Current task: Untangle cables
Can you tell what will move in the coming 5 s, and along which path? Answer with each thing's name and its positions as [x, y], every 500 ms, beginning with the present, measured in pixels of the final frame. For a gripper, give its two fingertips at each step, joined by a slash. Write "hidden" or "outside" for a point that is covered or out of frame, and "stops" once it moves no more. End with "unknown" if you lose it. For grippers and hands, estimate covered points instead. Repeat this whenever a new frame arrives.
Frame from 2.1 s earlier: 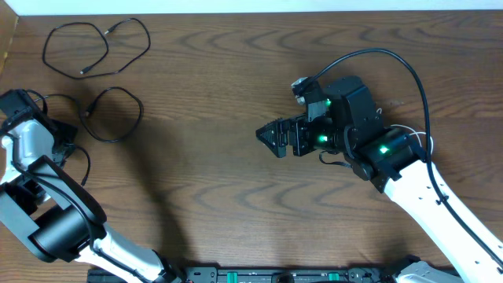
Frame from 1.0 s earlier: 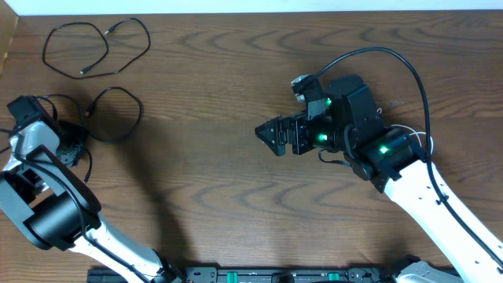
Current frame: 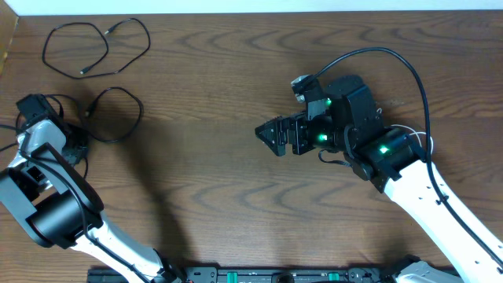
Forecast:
robot's left gripper: [76, 153]/[79, 147] [85, 130]/[85, 129] [85, 130]/[88, 114] [53, 139]/[56, 120] [113, 82]/[126, 69] [138, 98]/[154, 91] [144, 96]/[147, 95] [134, 100]/[146, 93] [121, 78]/[147, 62] [203, 95]/[226, 83] [195, 107]/[225, 100]
robot's right gripper: [257, 131]/[287, 121] [257, 131]/[288, 122] [257, 131]/[288, 122] [257, 129]/[287, 119] [257, 130]/[287, 120] [258, 131]/[288, 122] [258, 131]/[289, 121] [258, 131]/[289, 122] [269, 130]/[303, 125] [341, 116]/[376, 132] [348, 122]/[383, 139]

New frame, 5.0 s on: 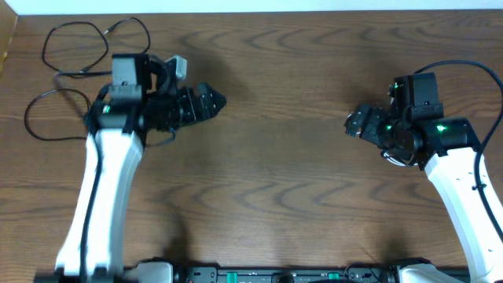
white cable: [391, 140] [391, 140] [391, 140] [391, 140] [391, 140] [391, 140] [391, 140] [391, 140] [391, 140] [361, 112] [329, 82]
robot's left gripper: [196, 107]/[225, 99] [180, 108]/[216, 105] [178, 120]/[214, 114] stops
robot's right gripper: [348, 122]/[383, 139] [362, 120]/[396, 142] [401, 127]/[429, 157] [390, 130]/[415, 160] [402, 132]/[424, 164] [413, 126]/[429, 153] [415, 128]/[425, 145] [414, 131]/[422, 146] [417, 134]/[419, 138] [404, 119]/[404, 119] [354, 55]/[354, 55]

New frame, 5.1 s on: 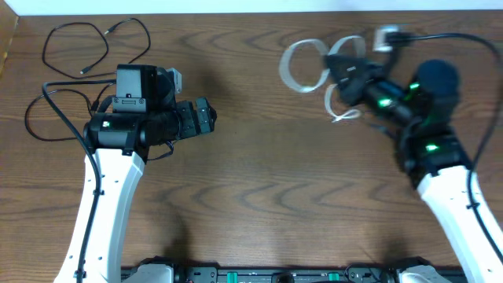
white cable: [321, 74] [259, 112] [257, 144] [235, 166] [231, 166] [233, 162] [233, 160] [229, 158] [223, 154] [193, 136] [131, 111]
robot's left gripper: [178, 120]/[215, 113] [172, 122]/[209, 110] [171, 124]/[205, 105] [192, 128]/[216, 98] [213, 127]/[229, 103] [220, 125]/[228, 111] [223, 120]/[225, 117] [223, 119]/[224, 118] [216, 117]/[216, 116] [176, 96]/[177, 95] [95, 57]/[95, 56]
robot's right gripper: [320, 61]/[320, 61] [278, 85]/[278, 85] [245, 130]/[245, 130] [231, 155]/[231, 155] [231, 153]/[231, 153] [230, 143]/[230, 143] [230, 142]/[230, 142] [230, 142]/[230, 141] [225, 160]/[237, 126] [237, 154]/[253, 125] [240, 154]/[257, 126]

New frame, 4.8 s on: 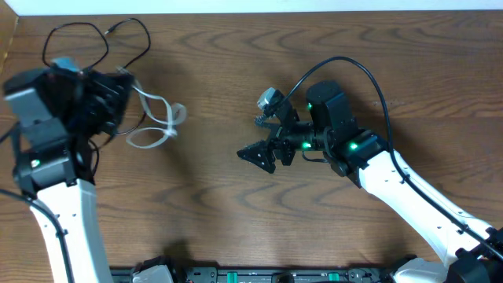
white cable: [156, 119] [93, 99] [16, 164] [33, 178] [25, 195] [28, 193] [26, 193] [25, 193] [25, 203] [25, 214] [21, 215]
robot's left gripper: [130, 74]/[130, 73] [32, 66]/[32, 65] outside outside outside outside outside outside outside outside [9, 214]/[9, 212]
robot's right gripper: [239, 152]/[255, 124] [242, 154]/[260, 127] [243, 154]/[262, 128] [244, 156]/[263, 130] stops

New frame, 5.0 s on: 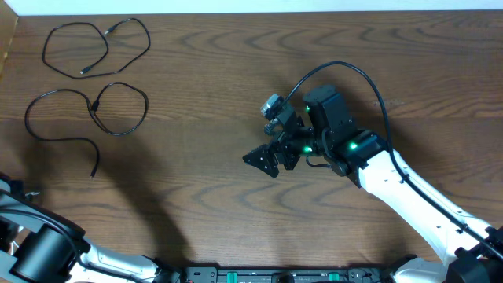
white cable: [20, 215] [24, 209] [24, 203] [25, 201] [27, 203] [27, 204] [26, 205] stops
robot's left gripper: [10, 213]/[10, 212] [12, 170]/[12, 168] outside outside outside outside outside [93, 103]/[114, 79] [165, 88]/[199, 75] [153, 117]/[191, 105] [153, 119]/[191, 107]
robot's right gripper: [245, 158]/[264, 132] [245, 158]/[264, 132] [245, 158]/[264, 132] [245, 158]/[264, 132] [245, 158]/[264, 133] [245, 158]/[264, 133] [247, 155]/[268, 130] [264, 155]/[293, 138] [314, 134]/[349, 131] [341, 133]/[381, 124] [355, 165]/[399, 157]

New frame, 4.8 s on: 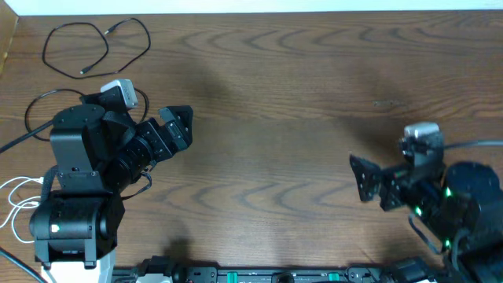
robot's right gripper: [352, 158]/[396, 146] [356, 163]/[400, 157] [356, 163]/[400, 158] [356, 163]/[400, 158] [372, 177]/[418, 174] [376, 170]/[420, 168] [373, 163]/[419, 157] [372, 157]/[417, 151] [372, 160]/[416, 155] [377, 159]/[421, 156] [377, 158]/[421, 156]

